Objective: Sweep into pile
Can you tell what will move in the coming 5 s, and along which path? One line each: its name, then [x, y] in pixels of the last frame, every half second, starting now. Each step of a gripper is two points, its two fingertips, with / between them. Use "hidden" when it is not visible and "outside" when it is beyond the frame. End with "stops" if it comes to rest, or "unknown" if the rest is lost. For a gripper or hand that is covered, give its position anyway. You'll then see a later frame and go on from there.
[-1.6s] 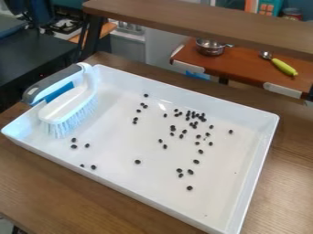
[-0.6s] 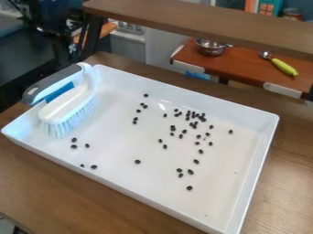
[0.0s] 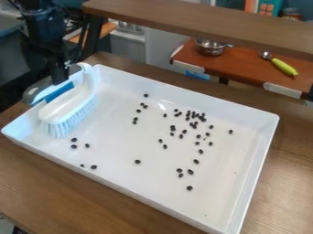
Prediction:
white scrub brush with gray handle: [64, 100] [62, 99] [61, 99] [66, 103] [77, 108] [117, 125] [165, 142] [159, 119] [153, 96] [112, 92] [78, 110]
black beans: [171, 133] [171, 133] [171, 133] [171, 133] [171, 133] [175, 135] [185, 138] [192, 142] [199, 145] [202, 146] [202, 146]
black robot gripper: [39, 73]/[60, 84] [43, 82]/[59, 90] [46, 90]/[58, 97] [52, 98]/[63, 104] [60, 105]/[74, 111] [97, 122]/[115, 129] [146, 142]/[165, 149] [139, 117]/[158, 123] [132, 91]/[151, 96] [91, 89]/[107, 94] [57, 109]/[72, 115]

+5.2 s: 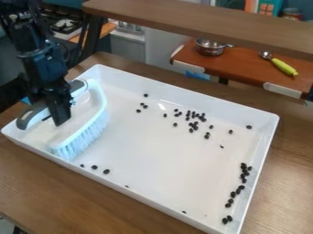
white scrub brush with gray handle: [68, 119] [88, 129] [138, 150] [187, 152] [154, 84] [128, 89] [102, 94] [109, 101] [137, 109] [166, 117] [199, 127]
black beans: [202, 146] [202, 146] [205, 149] [208, 151] [208, 151] [208, 151] [208, 151] [209, 152] [211, 152] [215, 154] [227, 160]
black robot gripper: [47, 117]/[62, 124] [66, 130]/[82, 137] [119, 150]/[137, 159] [167, 144]/[190, 151] [131, 75]/[154, 79] [108, 81]/[130, 85] [85, 87]/[105, 91] [94, 94]/[113, 99] [123, 102]/[143, 107] [152, 110]/[173, 115] [185, 118]/[208, 123]

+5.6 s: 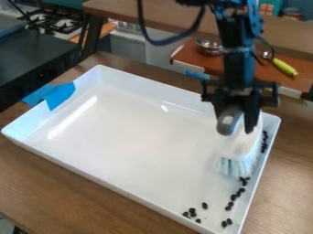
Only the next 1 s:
white scrub brush with gray handle: [240, 138] [174, 113] [108, 87]
black robot gripper: [225, 127]/[249, 132] [157, 105]/[178, 110] [89, 83]/[107, 88]

